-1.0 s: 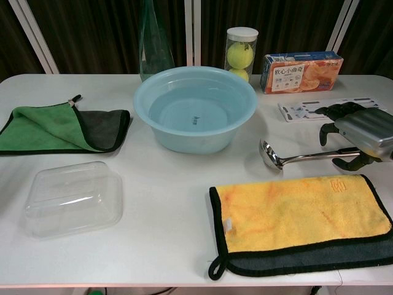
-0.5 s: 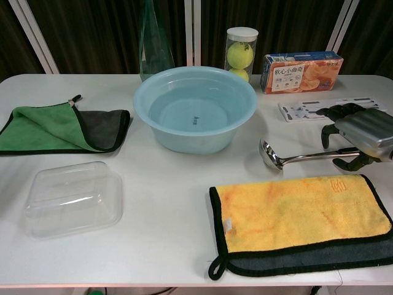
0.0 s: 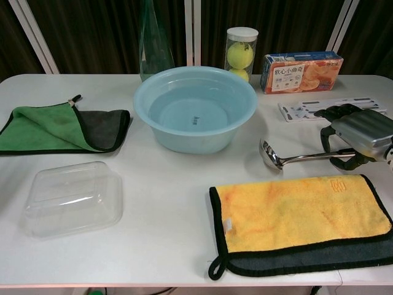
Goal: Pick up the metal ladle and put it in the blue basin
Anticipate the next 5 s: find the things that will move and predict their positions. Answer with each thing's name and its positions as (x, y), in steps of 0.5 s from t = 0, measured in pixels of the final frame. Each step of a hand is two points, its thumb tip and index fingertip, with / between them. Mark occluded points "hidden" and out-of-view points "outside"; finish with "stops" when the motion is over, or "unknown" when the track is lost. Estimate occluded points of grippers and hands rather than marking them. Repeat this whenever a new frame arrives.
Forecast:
metal ladle: (306, 157) (305, 155) (302, 148) (306, 137) (298, 107) (264, 77) (211, 91) (194, 100) (202, 99) (213, 105) (220, 109)
five-fingered robot hand: (331, 160)/(328, 152) (331, 156)/(328, 149) (333, 143)/(331, 136) (340, 131)/(338, 123) (337, 101)/(336, 94) (303, 73)/(303, 67) (247, 83)/(247, 77) (224, 85)/(223, 78) (233, 81)/(231, 74) (244, 90)/(242, 83) (251, 98)/(250, 90)

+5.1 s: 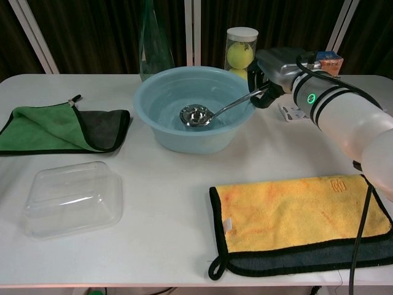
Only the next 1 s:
metal ladle: (222, 110) (217, 112) (214, 106)
five-fingered robot hand: (252, 100)/(252, 92) (249, 100)/(249, 93) (249, 89)/(249, 82)

